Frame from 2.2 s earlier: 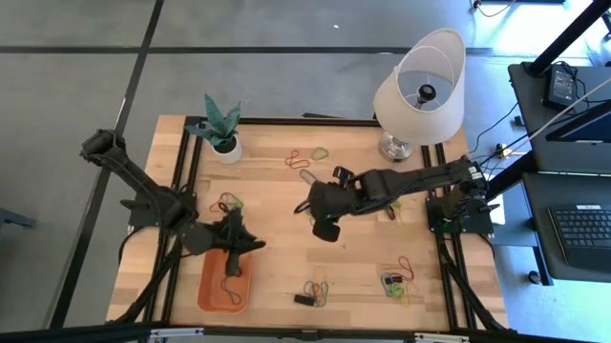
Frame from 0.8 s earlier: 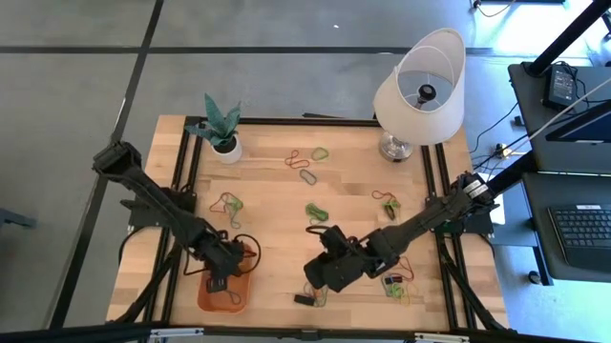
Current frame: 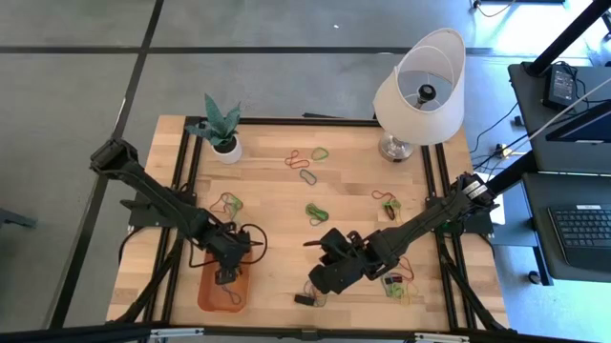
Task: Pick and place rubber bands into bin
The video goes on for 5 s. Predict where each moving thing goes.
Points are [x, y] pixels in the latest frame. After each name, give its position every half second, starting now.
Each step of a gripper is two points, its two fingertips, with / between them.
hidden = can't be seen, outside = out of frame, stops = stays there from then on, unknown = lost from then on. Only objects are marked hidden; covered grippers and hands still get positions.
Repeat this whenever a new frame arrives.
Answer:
robot's left gripper: [239, 260]/[239, 267] [231, 254]/[231, 254] [232, 253]/[232, 253] [232, 252]/[232, 253] [233, 251]/[233, 251] [234, 250]/[234, 250] [235, 249]/[235, 249] stops
robot's right gripper: [321, 260]/[321, 260] [311, 272]/[311, 272] [316, 283]/[317, 281] [315, 288]/[316, 284] [315, 288]/[316, 284] [318, 287]/[319, 286] [317, 280]/[317, 279] [316, 277]/[316, 277] [309, 282]/[309, 280] [309, 279]/[309, 277] [307, 275]/[308, 274]

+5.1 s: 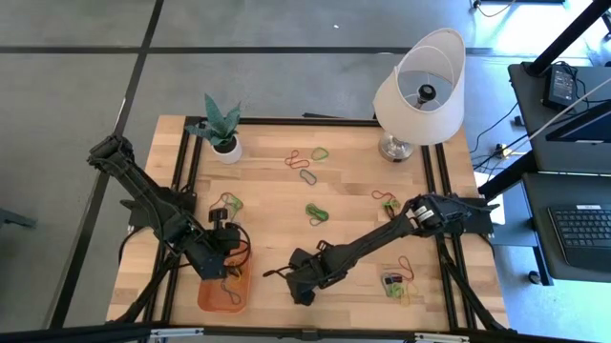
robot's left gripper: [238, 246]/[238, 247] [238, 246]/[238, 247] [238, 246]/[238, 246] [238, 246]/[238, 246] [238, 246]/[238, 246] [238, 246]/[238, 246] [238, 246]/[238, 246] [245, 244]/[245, 245] [264, 238]/[264, 250] [288, 236]/[289, 248] [317, 234]/[319, 248]
robot's right gripper: [307, 275]/[308, 273] [305, 273]/[308, 267] [310, 272]/[314, 266] [310, 272]/[311, 271] [309, 274]/[311, 270] [313, 272]/[313, 272] [312, 265]/[312, 265] [316, 256]/[316, 256] [332, 247]/[332, 247] [333, 248]/[333, 248] [326, 243]/[326, 243]

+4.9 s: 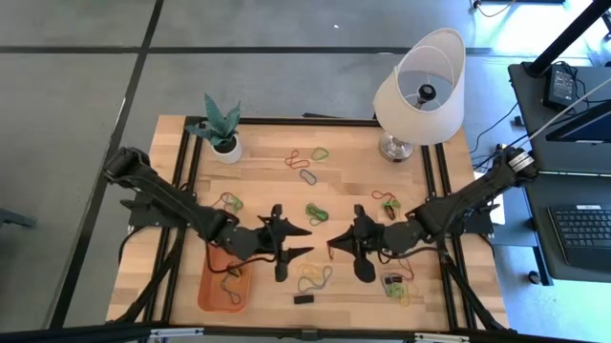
red rubber band: [329, 251] [327, 246] [322, 249] [316, 247] [287, 250] hidden hidden hidden [222, 284] stops
robot's left gripper: [313, 234]/[314, 248] [326, 233]/[328, 248] [329, 238]/[330, 244] [321, 239]/[321, 239] [279, 249]/[279, 249] [228, 270]/[228, 270] [222, 271]/[223, 272] [216, 266]/[220, 273] [244, 255]/[244, 255] [256, 223]/[256, 223] [251, 205]/[251, 205]
robot's right gripper: [327, 244]/[327, 244] [324, 240]/[324, 240] [323, 239]/[323, 239] [330, 242]/[330, 235] [341, 242]/[342, 235] [341, 242]/[342, 235] [341, 242]/[342, 235] [343, 242]/[344, 235] [341, 243]/[342, 236] [330, 228]/[332, 225] [349, 202]/[349, 202]

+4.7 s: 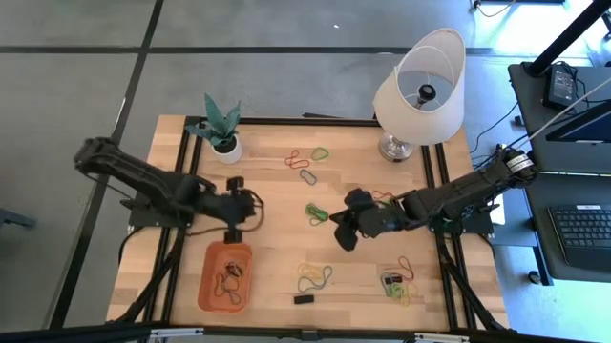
green rubber band: [316, 212] [316, 212] [316, 212] hidden hidden hidden hidden hidden [260, 198] stops
robot's left gripper: [255, 214]/[255, 214] [249, 203]/[249, 203] [244, 200]/[244, 200] [244, 200]/[244, 200] [245, 200]/[245, 200] [245, 200]/[245, 200] [245, 200]/[245, 200] [248, 194]/[248, 197] [259, 186]/[258, 202] [265, 196]/[264, 207] [264, 201]/[264, 202]
robot's right gripper: [330, 217]/[330, 217] [352, 196]/[353, 196] [326, 196]/[326, 196] [319, 210]/[321, 207] [320, 218]/[323, 214] [322, 218]/[323, 217] [327, 206]/[327, 206] [299, 205]/[299, 204] [264, 206]/[264, 206] stops

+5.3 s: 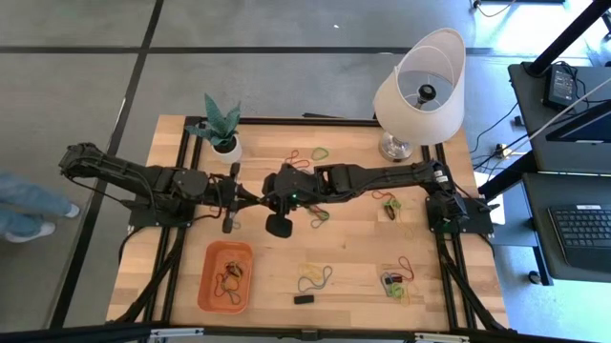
green rubber band: [262, 202] [261, 203] [258, 220] [256, 230] hidden hidden hidden [227, 258] stops
robot's left gripper: [264, 201]/[264, 201] [264, 200]/[264, 200] [260, 214]/[260, 214] [250, 236]/[250, 236] [235, 261]/[235, 261] [221, 260]/[222, 261] [222, 255]/[226, 260] [248, 227]/[248, 227] [262, 202]/[262, 202] stops
robot's right gripper: [262, 206]/[262, 205] [280, 214]/[281, 208] [298, 234]/[299, 227] [334, 250]/[336, 245] [344, 258]/[346, 253] [347, 266]/[348, 261] [349, 268]/[349, 263] [369, 266]/[369, 266] [382, 272]/[382, 272] [382, 279]/[389, 274] [386, 279]/[391, 276]

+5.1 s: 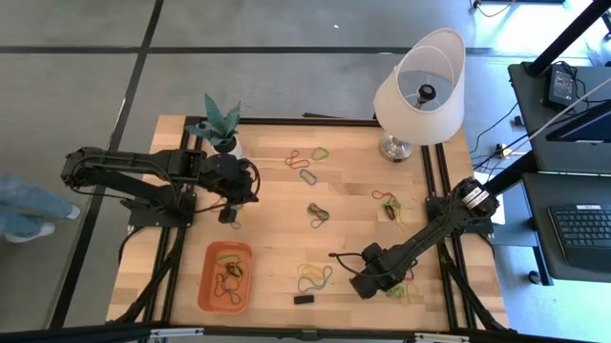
robot's left gripper: [258, 201]/[258, 201] [260, 200]/[260, 201] [272, 195]/[269, 207] [281, 193]/[276, 210] [281, 196]/[277, 211] [281, 199]/[281, 202] [272, 204]/[272, 204] [251, 231]/[251, 231] [241, 269]/[241, 269] [231, 278]/[231, 278] [227, 276]/[229, 283]
robot's right gripper: [387, 279]/[390, 277] [375, 269]/[375, 268] [346, 234]/[346, 234] [288, 200]/[288, 200] [272, 191]/[272, 191] [274, 194]/[274, 193] [303, 198]/[309, 191] [348, 223]/[354, 216] [364, 256]/[364, 252] stops

